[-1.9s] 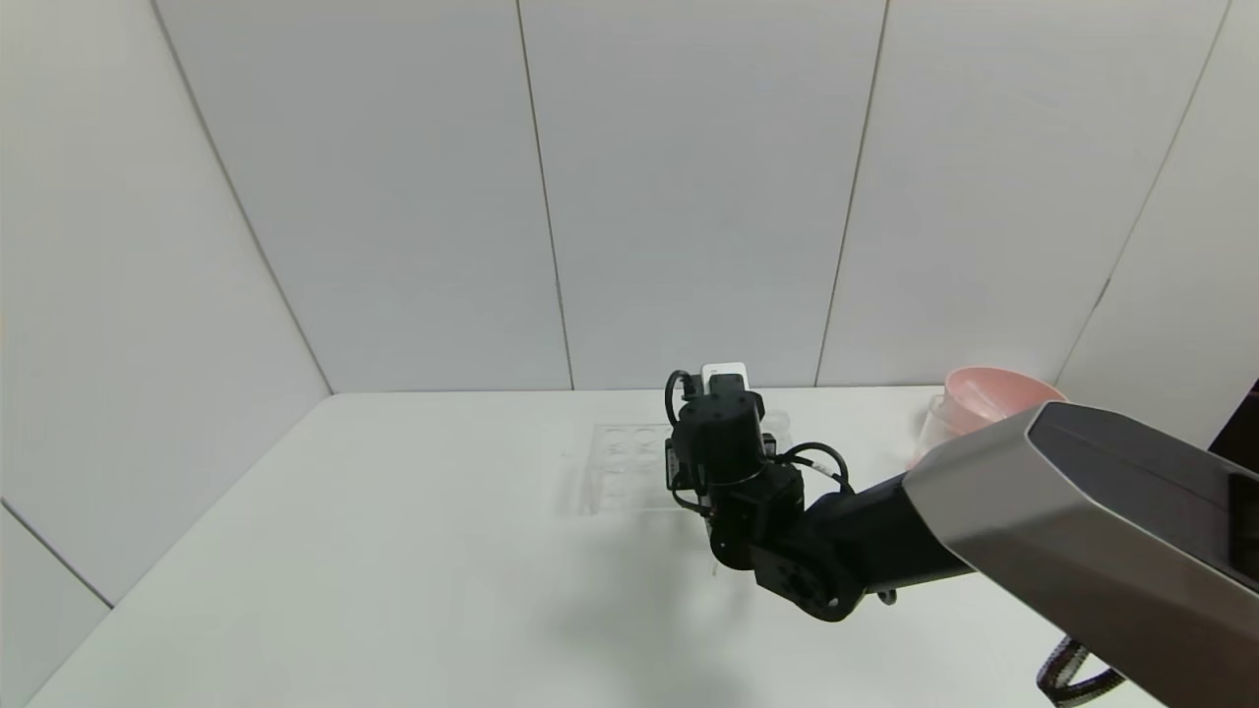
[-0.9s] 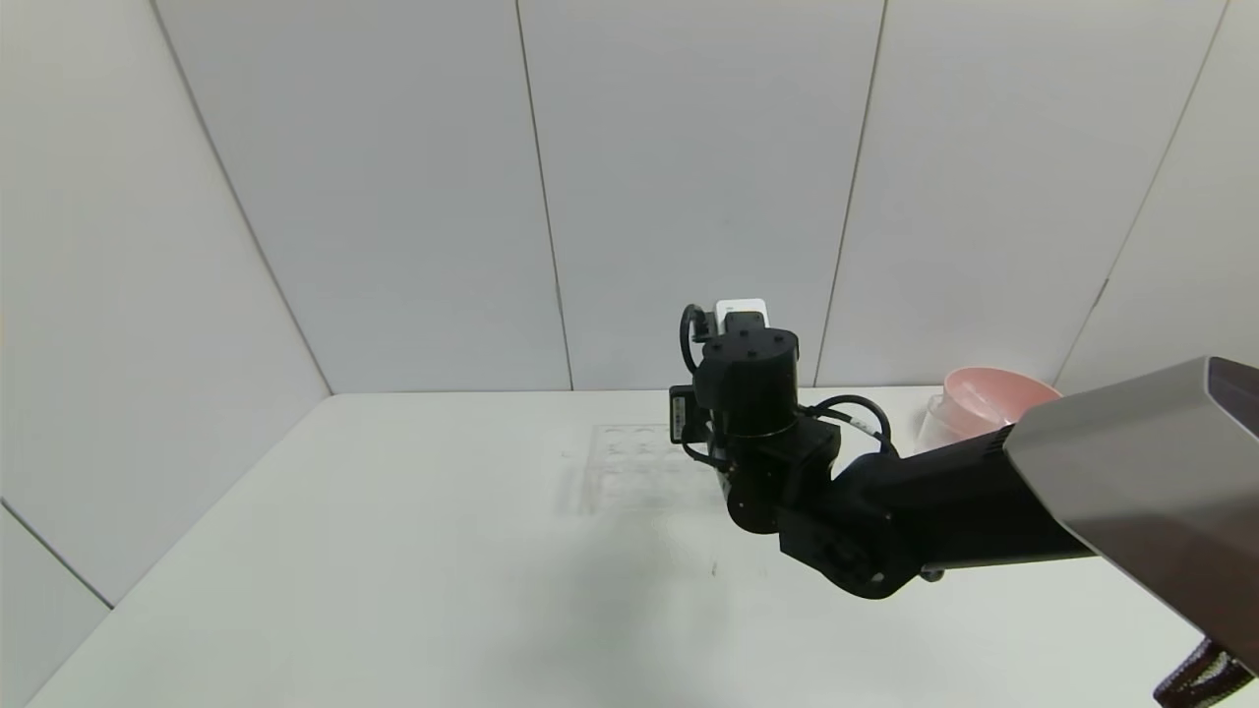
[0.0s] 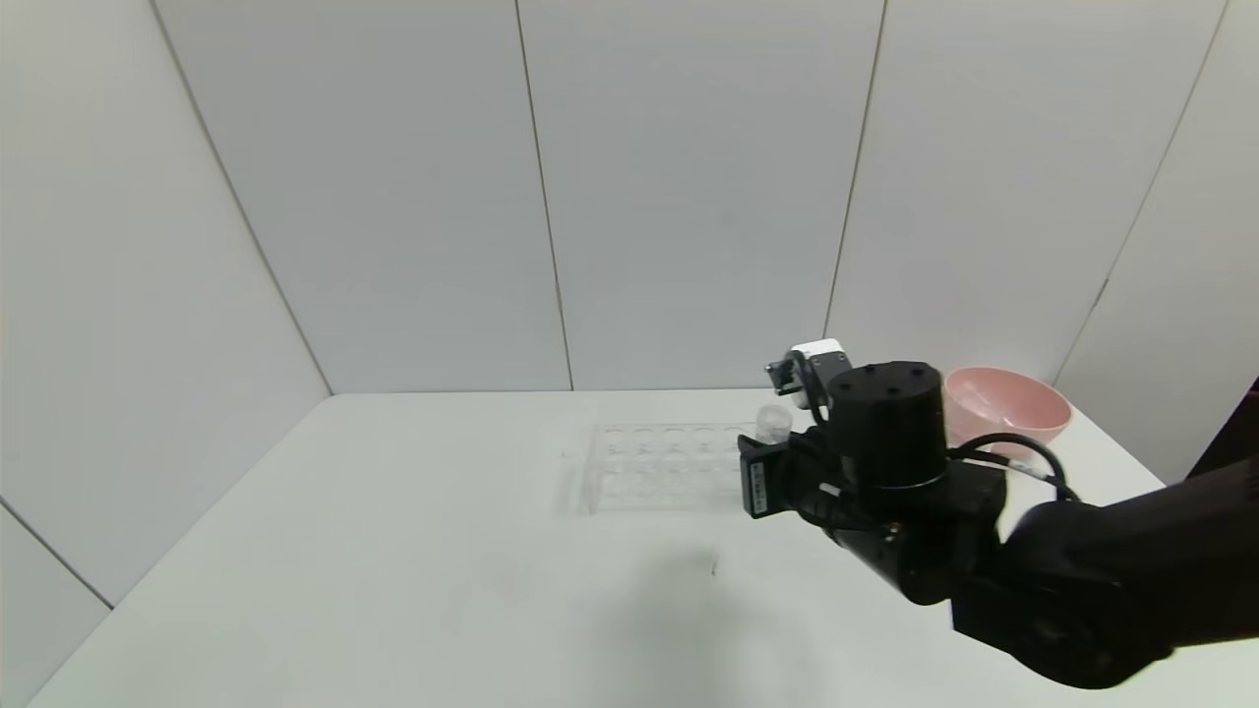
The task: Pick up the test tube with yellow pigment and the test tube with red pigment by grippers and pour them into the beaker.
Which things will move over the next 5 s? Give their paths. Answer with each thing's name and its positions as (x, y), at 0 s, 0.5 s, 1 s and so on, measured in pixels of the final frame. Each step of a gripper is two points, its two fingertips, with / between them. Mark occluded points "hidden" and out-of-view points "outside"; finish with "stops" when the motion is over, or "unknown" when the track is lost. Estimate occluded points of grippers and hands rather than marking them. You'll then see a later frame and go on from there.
test tube with yellow pigment: (773, 464) (943, 460) (1032, 439) (1114, 416) (1105, 403) (1073, 394) (1053, 383) (1041, 375) (1029, 374) (1021, 375) (1013, 375)
robot's right gripper: (751, 436)/(776, 431) (917, 440)/(938, 433) (1077, 446)/(1093, 434) (1107, 416)/(1120, 402) (1071, 409)/(1081, 392) (1043, 399)/(1052, 382) (1029, 383)/(1034, 364) (1017, 385)/(1019, 365) stops

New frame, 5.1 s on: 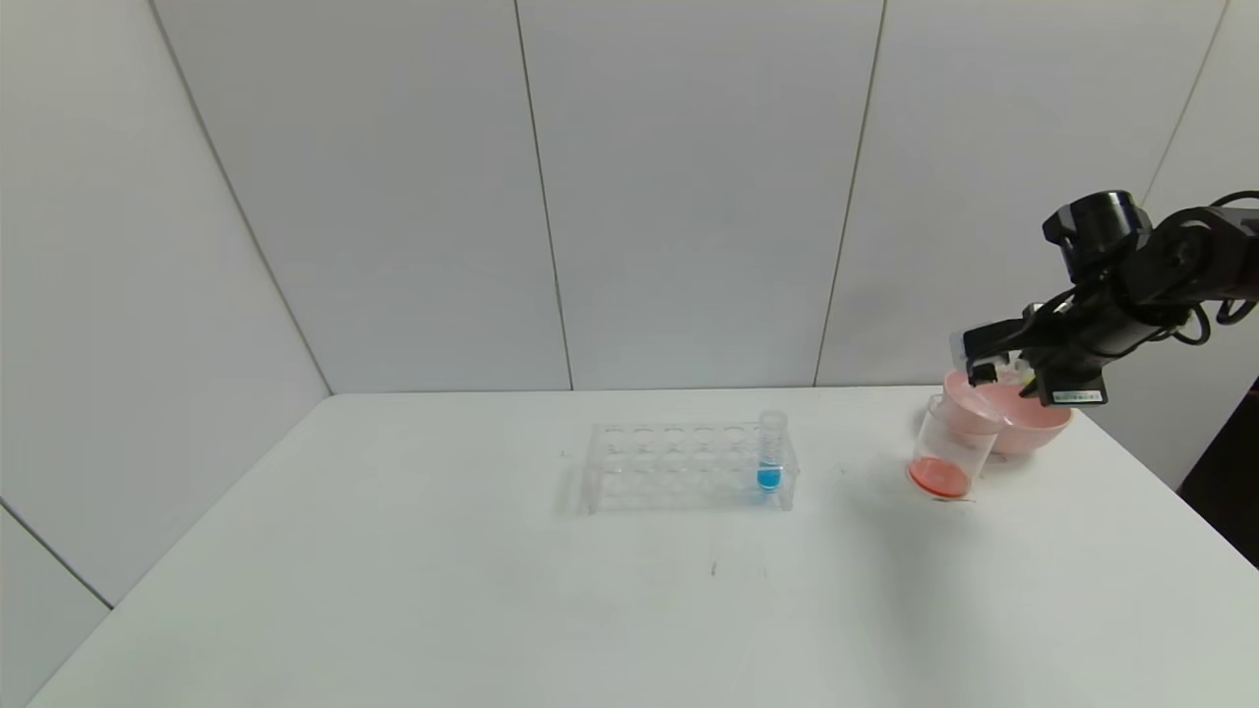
test tube with yellow pigment: (1011, 376) (1004, 376) (1001, 376) (1000, 375) (996, 374) (993, 372) (1010, 370) (1082, 379) (1099, 375) (1073, 356) (1042, 353)
robot's right gripper: (1024, 390)/(1019, 368) (1024, 388)/(1018, 366) (1029, 386)/(1022, 364) (1037, 379)/(1028, 357) (1039, 371)/(1028, 350) (1036, 370)/(1025, 349) (1026, 374)/(1020, 352) (1065, 380)/(1072, 361) (1076, 366)/(1094, 355) (1068, 336)/(1091, 335) (1024, 327)/(1046, 329)

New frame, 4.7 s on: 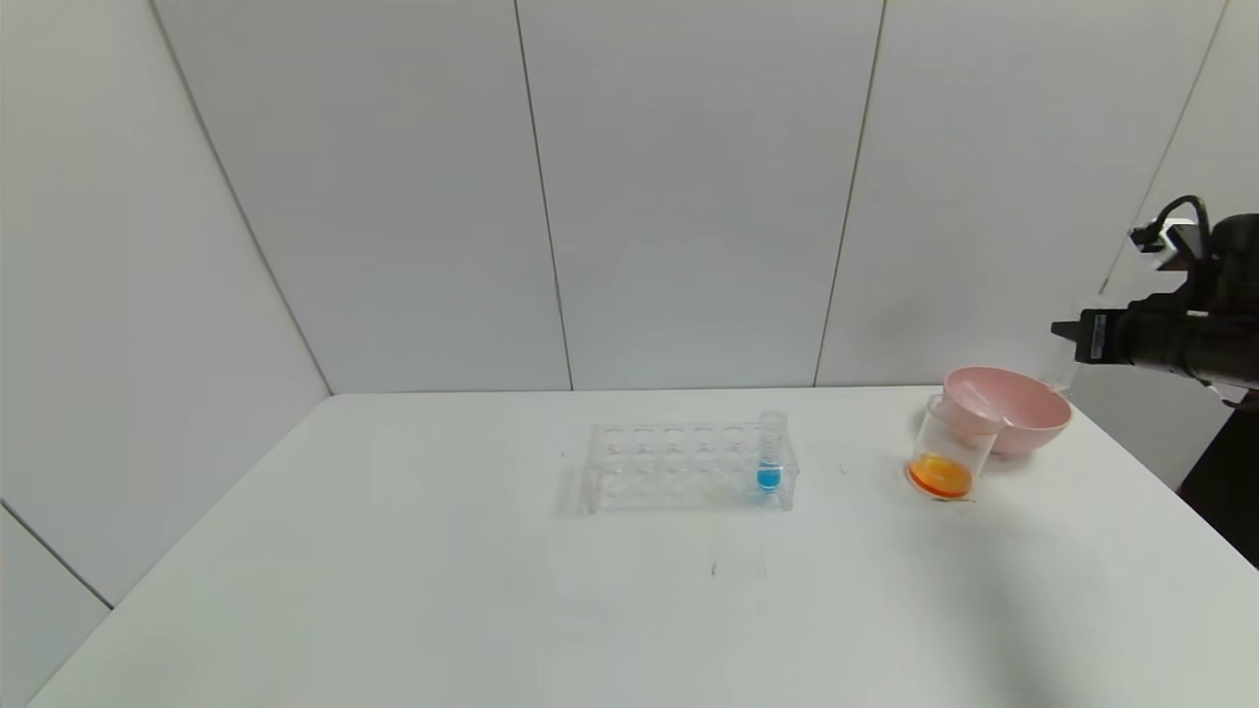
test tube with yellow pigment: (1064, 350) (1029, 360) (1011, 381) (1007, 390) (1005, 397) (1007, 408) stops
robot's right gripper: (1054, 324)/(1077, 325) (1012, 336)/(1034, 337) (1003, 350)/(1025, 351) (1003, 350)/(1025, 352) (987, 348)/(1040, 352) (979, 336)/(1047, 341) (950, 340)/(1030, 341) (1056, 322)/(1164, 325) outside outside outside

